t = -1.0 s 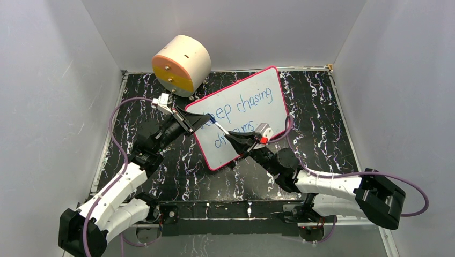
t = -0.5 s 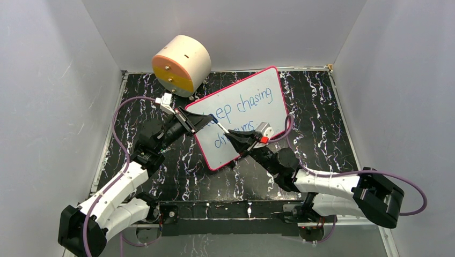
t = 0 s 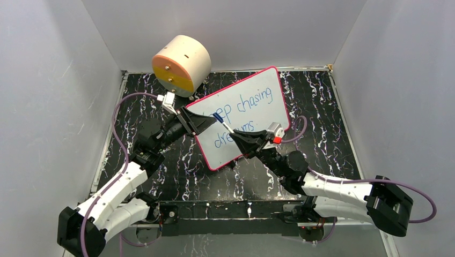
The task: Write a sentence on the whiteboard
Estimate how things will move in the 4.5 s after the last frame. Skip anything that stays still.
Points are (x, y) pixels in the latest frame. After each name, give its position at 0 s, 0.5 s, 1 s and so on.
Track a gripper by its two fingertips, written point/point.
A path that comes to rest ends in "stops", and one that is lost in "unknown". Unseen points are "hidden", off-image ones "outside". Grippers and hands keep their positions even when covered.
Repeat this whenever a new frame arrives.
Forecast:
white marker with blue cap: (227, 126) (226, 131) (226, 131) (227, 131) (235, 126) (260, 121) (305, 131) hidden hidden (308, 145)
robot's left gripper: (213, 118)/(216, 118) (217, 116)/(219, 116) (219, 114)/(219, 114) (219, 116)/(220, 116) (220, 120)/(221, 120) (190, 102)/(202, 103) (151, 106)/(168, 102) (146, 122)/(162, 119) (147, 133)/(163, 130) (129, 133)/(146, 130)
robot's right gripper: (231, 131)/(232, 130) (230, 135)/(231, 134) (229, 134)/(230, 133) (228, 134)/(229, 132) (231, 136)/(232, 135) (258, 124)/(259, 123) (303, 129)/(305, 129) (309, 142)/(310, 143) (304, 139)/(314, 146) (319, 115)/(341, 124)

